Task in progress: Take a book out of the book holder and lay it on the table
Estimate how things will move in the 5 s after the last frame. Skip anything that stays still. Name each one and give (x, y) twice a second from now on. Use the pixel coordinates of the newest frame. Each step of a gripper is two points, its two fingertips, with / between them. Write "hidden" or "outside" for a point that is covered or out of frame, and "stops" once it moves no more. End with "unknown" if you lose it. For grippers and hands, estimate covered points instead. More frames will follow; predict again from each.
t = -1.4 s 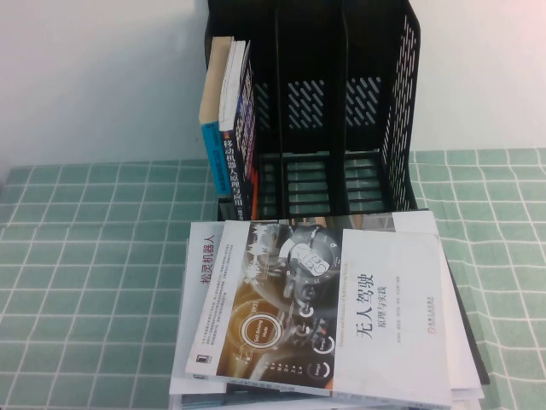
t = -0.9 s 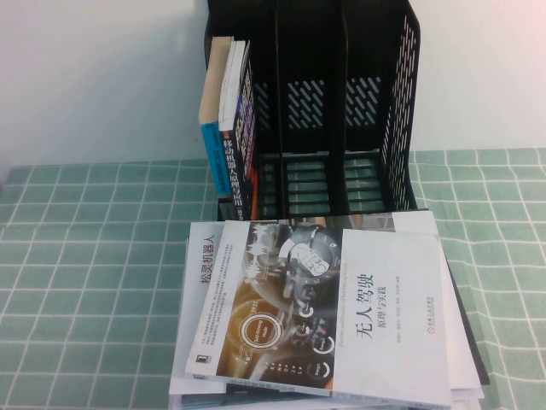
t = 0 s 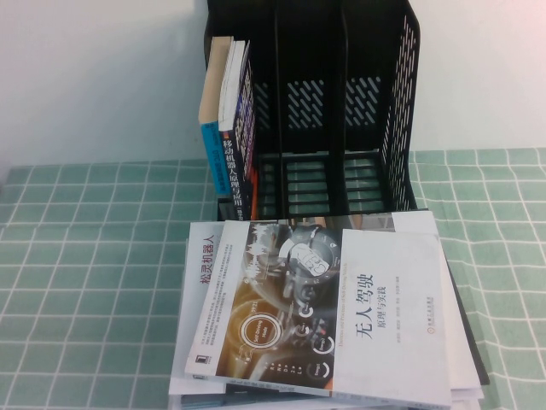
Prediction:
dark robotics textbook: (240, 135) (240, 135) (240, 135) (240, 135) (240, 135) (242, 135) (250, 134) (250, 128) (253, 114) (288, 64) (308, 99)
robot's left gripper: outside outside (153, 233)/(153, 233) (229, 199)/(229, 199) (217, 154)/(217, 154) (240, 118)/(240, 118) (251, 123)/(251, 123) (258, 149)/(258, 149) (228, 86)/(228, 86) (179, 75)/(179, 75) (124, 87)/(124, 87)
robot's right gripper: outside outside outside (447, 253)/(447, 253) (318, 196)/(319, 196) (247, 205)/(271, 178) (233, 171)/(259, 152) (245, 155)/(254, 149) (255, 130)/(264, 124) outside outside

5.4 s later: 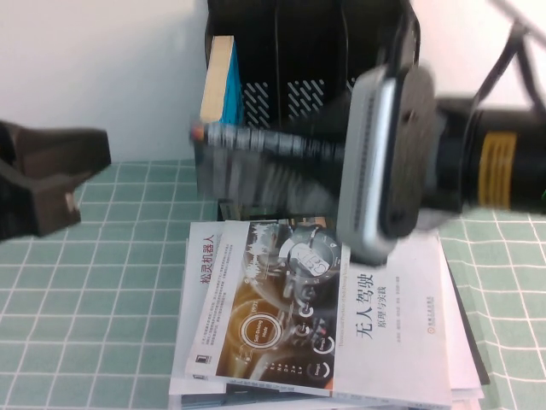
dark robotics textbook: (317, 174) (323, 223) (328, 271) (334, 303) (336, 310) stops
robot's left gripper: (106, 142)/(106, 142) (131, 195)/(131, 195) (140, 202)/(140, 202) (140, 208)/(140, 208) (4, 197)/(4, 197) outside (54, 332)/(54, 332) (75, 366)/(75, 366) outside outside outside
robot's right gripper: (268, 168)/(270, 150) (278, 337)/(278, 320) (269, 348)/(269, 332) (225, 394)/(223, 349) outside outside outside outside outside stops

